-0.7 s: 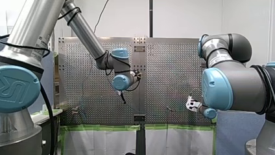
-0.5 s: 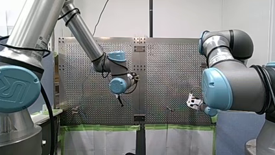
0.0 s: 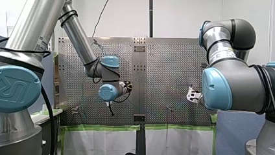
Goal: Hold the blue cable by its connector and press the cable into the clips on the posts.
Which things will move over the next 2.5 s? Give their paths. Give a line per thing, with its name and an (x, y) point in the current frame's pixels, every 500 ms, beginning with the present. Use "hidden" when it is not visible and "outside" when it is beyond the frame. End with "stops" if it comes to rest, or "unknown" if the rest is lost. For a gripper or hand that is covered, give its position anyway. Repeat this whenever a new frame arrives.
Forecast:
robot's left gripper: (129, 85) (122, 95) stops
robot's right gripper: (192, 93) (189, 88) stops

